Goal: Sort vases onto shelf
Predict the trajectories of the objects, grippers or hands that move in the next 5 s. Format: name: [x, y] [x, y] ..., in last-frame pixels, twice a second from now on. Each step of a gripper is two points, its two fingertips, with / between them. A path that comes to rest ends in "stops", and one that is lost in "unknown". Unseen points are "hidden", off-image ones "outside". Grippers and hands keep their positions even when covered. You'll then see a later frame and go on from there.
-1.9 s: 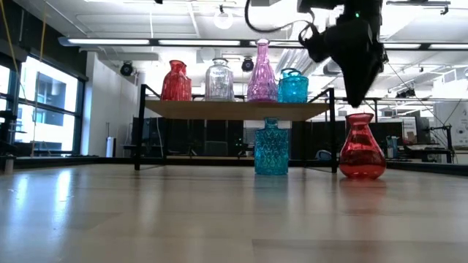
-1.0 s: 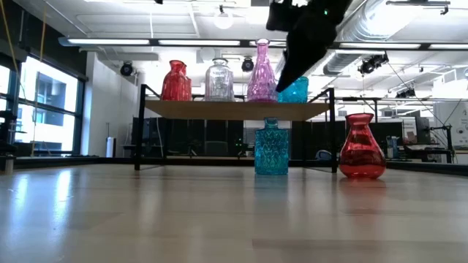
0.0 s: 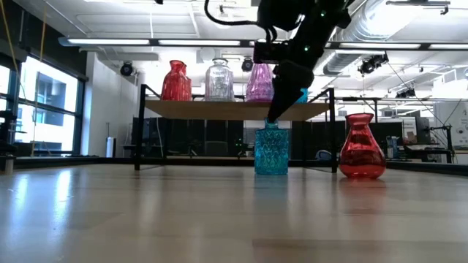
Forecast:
teal textured bottle vase: [271, 148] [271, 148] [281, 142] [291, 128] [302, 84] [307, 71] [306, 75] [303, 77] [303, 80] stops
robot's right gripper: [270, 121]/[270, 120] [271, 124]/[271, 124] [279, 122]/[279, 122] [289, 103]/[289, 103] [298, 57]/[298, 57] [305, 41]/[305, 41] [304, 52]/[304, 52] [302, 55]/[302, 55] [301, 58]/[302, 58] [301, 62]/[301, 62] [300, 63]/[300, 63]

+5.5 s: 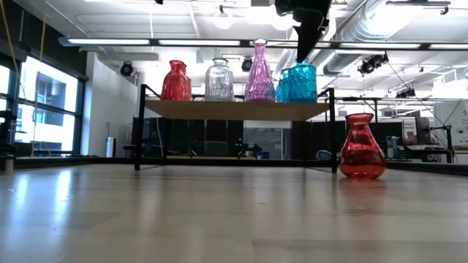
robot's right gripper: [300, 64]/[300, 63] [297, 61]/[298, 61] [302, 54]/[303, 54] [296, 30]/[298, 33] [255, 10]/[260, 13] [242, 32]/[250, 32] [241, 43]/[250, 44] [243, 48]/[251, 48] [248, 51]/[256, 52] [252, 54]/[261, 54] [254, 55]/[262, 55]

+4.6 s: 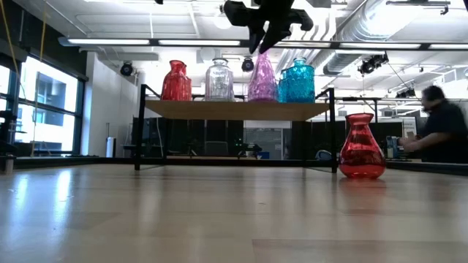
round red glass vase: [362, 149] [362, 149] [362, 149] [362, 149] [362, 149] [362, 149] [362, 149] [362, 149] [363, 150] [357, 149] [341, 132]
robot's right gripper: [253, 54]/[261, 54] [253, 54]/[262, 55] [249, 46]/[257, 46] [246, 48]/[253, 51] [311, 53]/[314, 54] [354, 52]/[357, 57] [365, 93]/[372, 99] [364, 113]/[372, 117] [359, 125]/[366, 128] [353, 125]/[354, 126] [345, 114]/[345, 114]

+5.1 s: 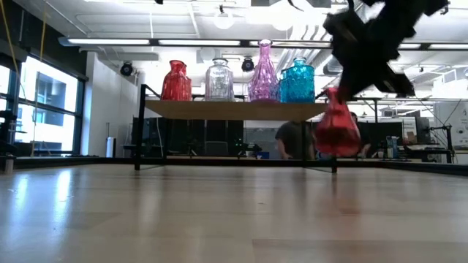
round red glass vase: [337, 126] [300, 85] [258, 53] [220, 34] [203, 25] [197, 35] [186, 38] [189, 41] [188, 40] [189, 43] [190, 45]
robot's left gripper: outside outside outside outside [187, 9]/outside [192, 3]/outside [200, 15]/outside [206, 18]/outside [206, 14]/outside [211, 28]/[203, 7] [214, 43]/[214, 29]
robot's right gripper: [338, 103]/[338, 103] [306, 45]/[306, 45] [271, 36]/[271, 36] [231, 11]/[231, 11] [222, 1]/[222, 1] [214, 15]/[214, 15] [202, 18]/[202, 18] [205, 23]/[205, 23] [206, 24]/[206, 24] [209, 29]/[209, 29] [202, 20]/[202, 20]

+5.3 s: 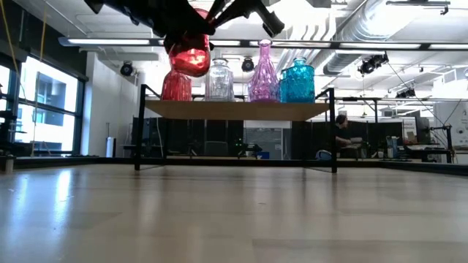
round red glass vase: [190, 46] [189, 46] [188, 48] [186, 53] [182, 40] [170, 24] [164, 29] [168, 45] [170, 62] [169, 65] [169, 66]
robot's left gripper: [214, 45]/[215, 32] [216, 37]/[216, 28] [216, 37]/[215, 28] [213, 43]/[213, 34] [208, 38]/[210, 29] [186, 9]/outside [177, 21]/[181, 13] [186, 35]/[190, 27] [186, 52]/[191, 45] [184, 54]/[189, 47] [183, 59]/[188, 53]
robot's right gripper: [208, 27]/[208, 27] [207, 27]/[207, 27] [205, 26]/[209, 30] [206, 14]/[216, 27] outside outside outside outside [362, 9]/[359, 22] [356, 32]/[352, 45] [356, 54]/[353, 67]

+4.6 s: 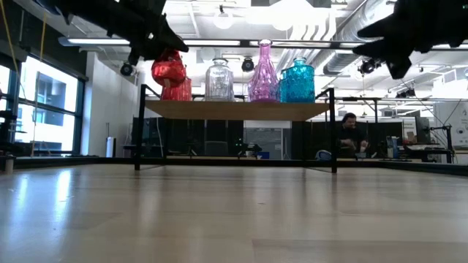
round red glass vase: [169, 65] [169, 67] [169, 68] [168, 69] [159, 65] [150, 60] [157, 67] [164, 74] [168, 78] stops
robot's left gripper: [184, 55]/[189, 49] [182, 60]/[187, 54] [184, 58]/[189, 53] [184, 58]/[189, 53] [182, 58]/[186, 52] [157, 54]/[160, 47] [174, 49]/[177, 42] [183, 63]/[186, 57] [181, 68]/[185, 63] stops
robot's right gripper: [356, 35]/[352, 48] [355, 55]/[353, 67] [356, 66]/[356, 79] [358, 74]/[359, 88] stops

